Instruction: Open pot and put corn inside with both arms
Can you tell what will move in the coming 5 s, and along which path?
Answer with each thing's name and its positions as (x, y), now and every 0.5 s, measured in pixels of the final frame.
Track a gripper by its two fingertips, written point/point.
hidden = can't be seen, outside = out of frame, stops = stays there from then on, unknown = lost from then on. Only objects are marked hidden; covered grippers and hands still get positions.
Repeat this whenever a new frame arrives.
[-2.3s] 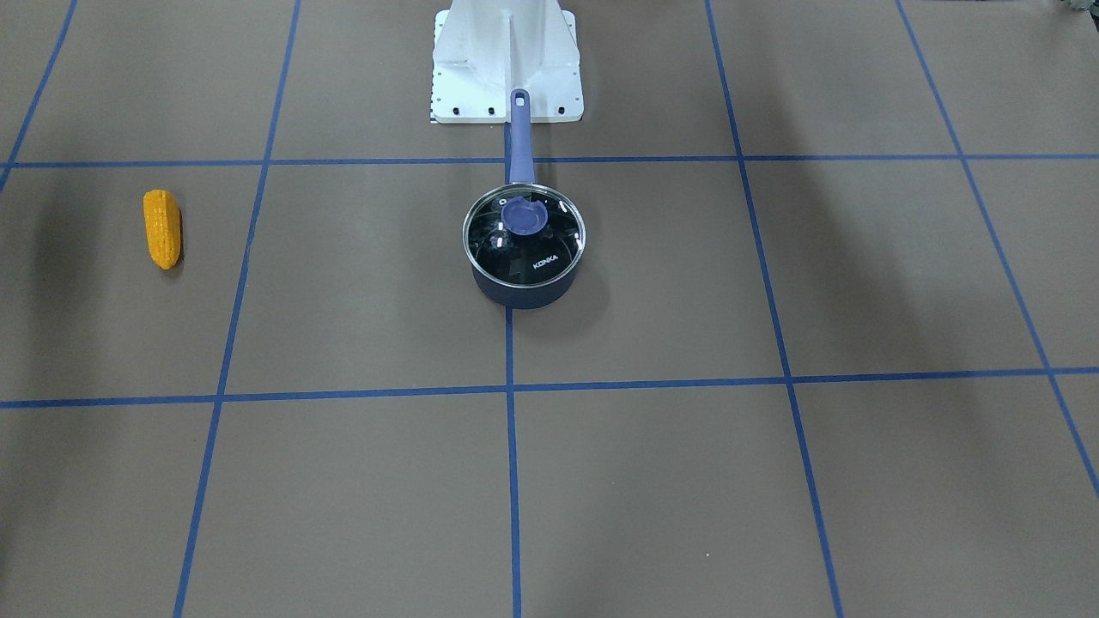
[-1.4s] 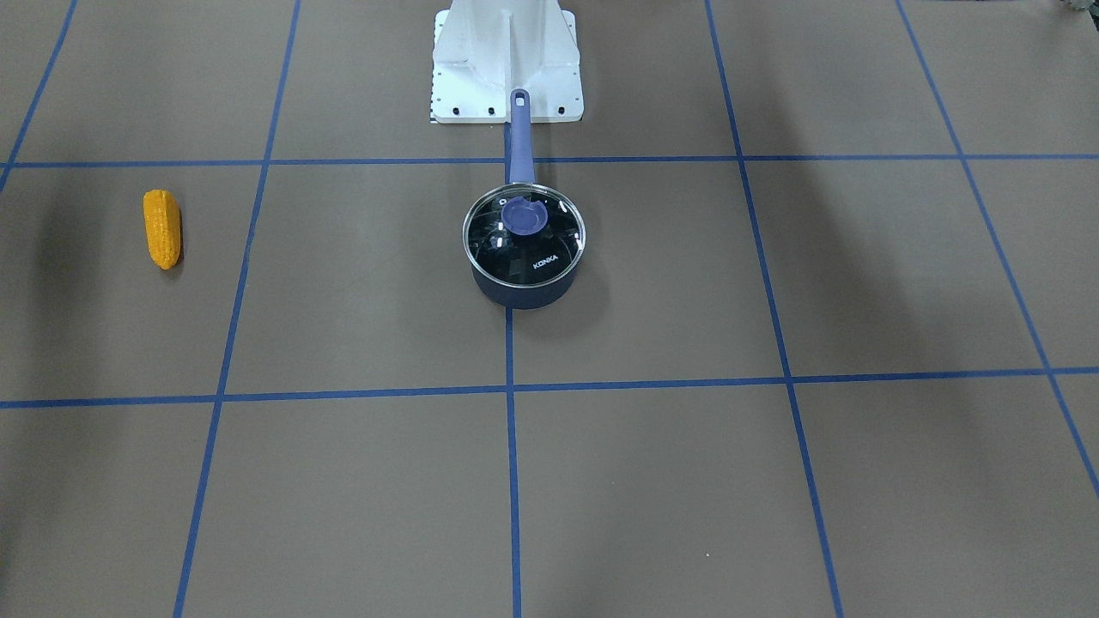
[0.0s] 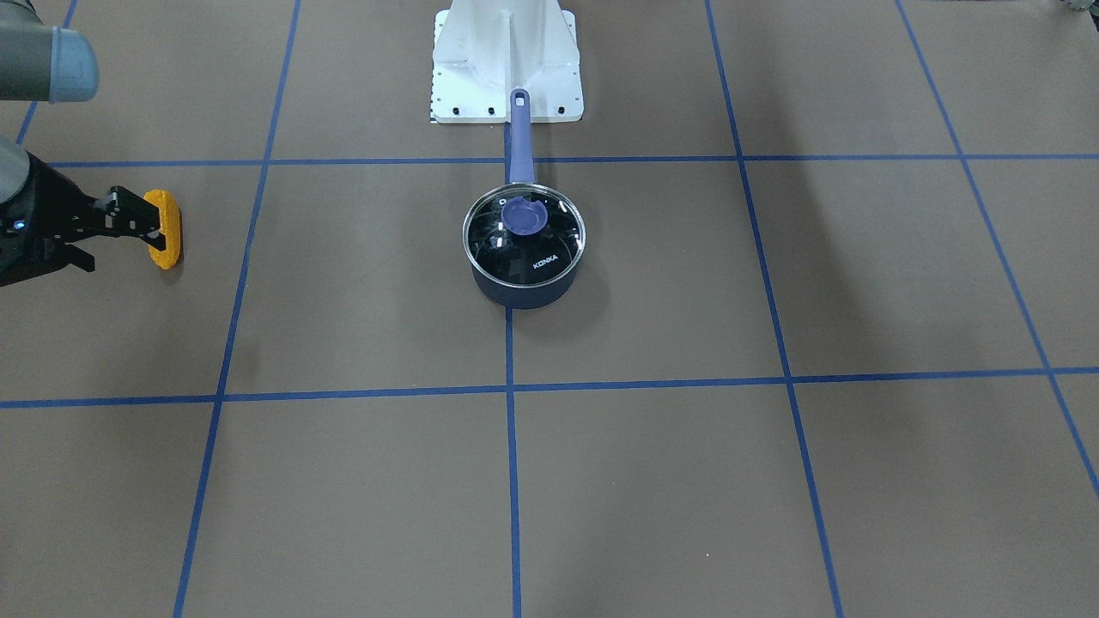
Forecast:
yellow corn cob: (161, 228) (161, 228) (161, 228) (161, 228) (161, 228) (168, 229) (175, 230) (175, 249) (181, 267) (191, 283) (197, 292)
robot's left gripper: outside outside outside/(1085, 166) outside/(1068, 168) outside/(1067, 167) outside/(1065, 167) outside/(1062, 170) (1032, 195)/(984, 192) (861, 187)/(809, 191) (715, 156)/(658, 164) (636, 165)/(576, 174)
robot's right gripper: (169, 247)/(103, 266) (184, 248)/(120, 265) (189, 237)/(128, 253) (196, 230)/(136, 245) (188, 228)/(138, 241) (181, 232)/(157, 238) (194, 233)/(171, 240) (198, 257)/(174, 265) (205, 277)/(180, 286) (212, 287)/(187, 295) (219, 286)/(194, 294)

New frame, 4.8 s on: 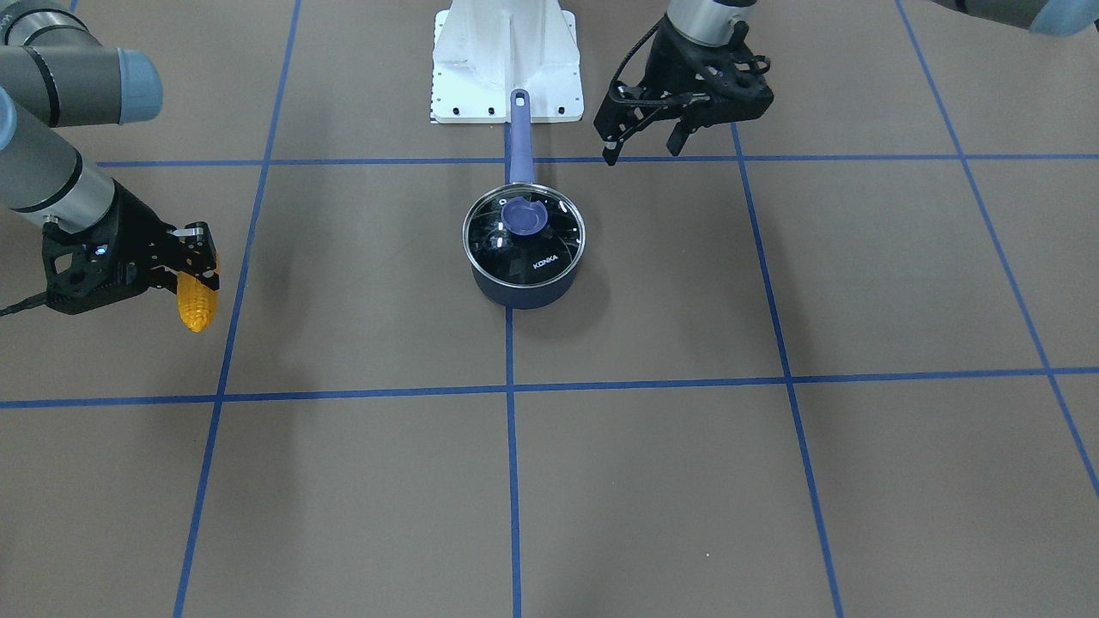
yellow corn cob: (196, 292) (198, 293) (199, 294) (199, 294) (200, 293) (200, 292) (201, 292) (211, 294) (221, 296) (267, 292) (340, 283)
glass lid with blue knob: (524, 233) (524, 233) (524, 233) (524, 233) (524, 233) (524, 233) (524, 233) (536, 225) (548, 217) (594, 216) (667, 221)
robot's left gripper: (668, 156)/(609, 164) (602, 183)/(541, 193) (567, 208)/(505, 221) (560, 217)/(499, 229) (551, 212)/(490, 223) (550, 215)/(493, 225) (545, 219)/(499, 227) (543, 219)/(501, 226) (551, 206)/(508, 211) (601, 191)/(558, 193) (680, 195)/(637, 195)
robot's right gripper: (217, 287)/(191, 294) (220, 287)/(194, 295) (220, 287)/(194, 295) (220, 288)/(194, 295) (220, 287)/(195, 295) (221, 287)/(195, 295) (221, 286)/(196, 294) (221, 287)/(195, 295) (233, 289)/(207, 297) (280, 287)/(253, 294) (356, 283)/(330, 288)

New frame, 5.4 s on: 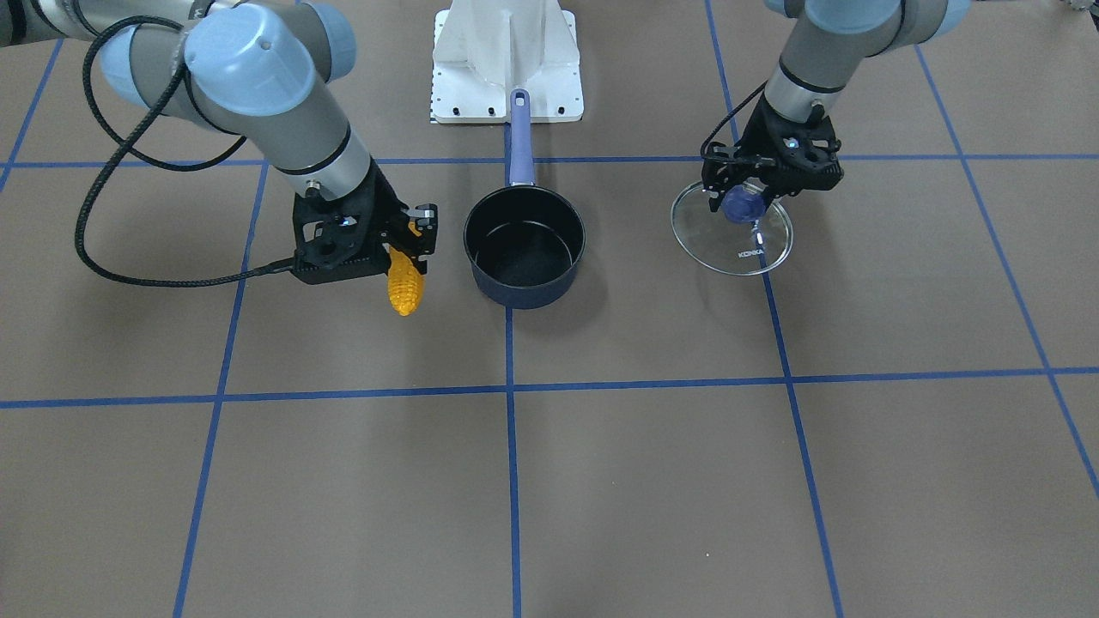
yellow corn cob: (405, 275) (469, 260) (527, 247) stops
glass lid with blue knob: (731, 225) (773, 226) (812, 226) (822, 225) (833, 223) (843, 224) (852, 231) (858, 238) (860, 243) stops
robot's left gripper: (753, 213)/(711, 210) (810, 220)/(770, 215) (839, 217)/(799, 212) (854, 215)/(814, 209) (857, 215)/(817, 209) (870, 214)/(831, 208) (878, 224)/(841, 218) (885, 231)/(847, 224) (889, 236)/(851, 229) stops
robot's right gripper: (421, 272)/(395, 277) (495, 250)/(469, 253) (544, 248)/(519, 251) (549, 241)/(525, 243) (549, 246)/(517, 249) (547, 263)/(483, 268) (465, 299)/(395, 310) (363, 328)/(288, 346) (310, 337)/(234, 357) stops

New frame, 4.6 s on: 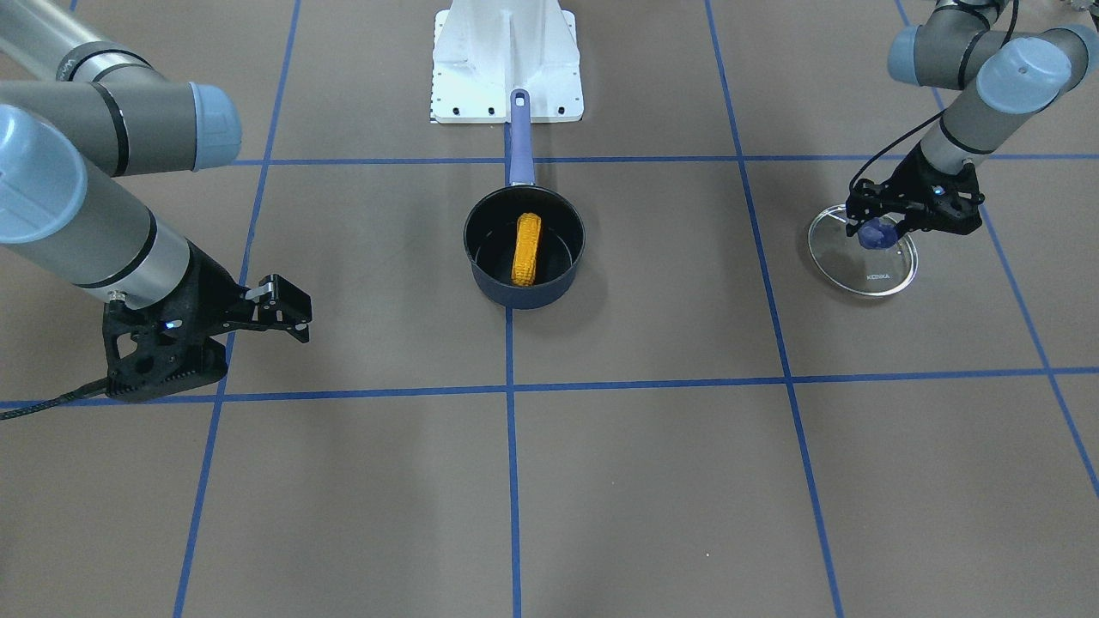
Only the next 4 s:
robot's left gripper: (886, 241)/(849, 234) (885, 244)/(848, 237) (907, 244)/(861, 235) (1041, 234)/(982, 218) outside outside outside outside outside
robot's right gripper: (304, 338)/(228, 358) (304, 338)/(227, 359) (282, 345)/(204, 365) (171, 363)/(88, 384) (46, 362)/outside outside outside stops

